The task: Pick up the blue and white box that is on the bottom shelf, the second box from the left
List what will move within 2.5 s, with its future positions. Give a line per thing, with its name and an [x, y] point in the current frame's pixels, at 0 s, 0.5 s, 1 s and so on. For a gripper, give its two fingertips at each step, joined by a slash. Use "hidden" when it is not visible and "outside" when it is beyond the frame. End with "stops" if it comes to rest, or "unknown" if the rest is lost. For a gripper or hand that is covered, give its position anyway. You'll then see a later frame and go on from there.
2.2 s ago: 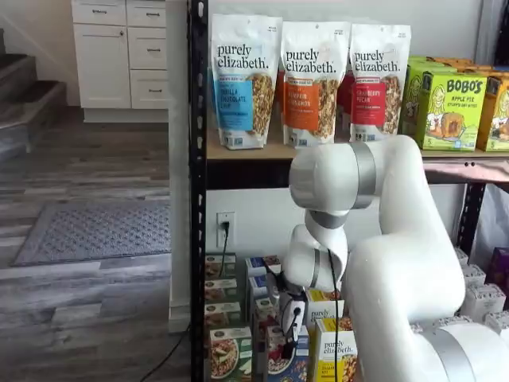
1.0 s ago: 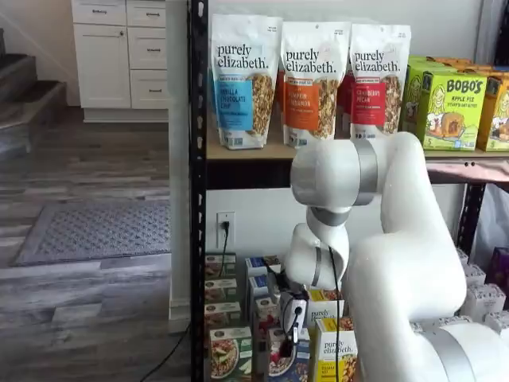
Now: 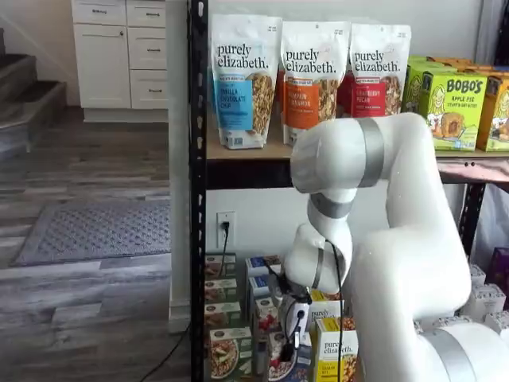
blue and white cereal box: [289, 364] [293, 368] [295, 370] [297, 369] [300, 361] [304, 349]
robot gripper: [285, 361]/[287, 351] [289, 365]/[290, 355] [291, 367]/[292, 356] [292, 366]/[293, 355] [296, 357]/[297, 347] [300, 344]/[301, 335]

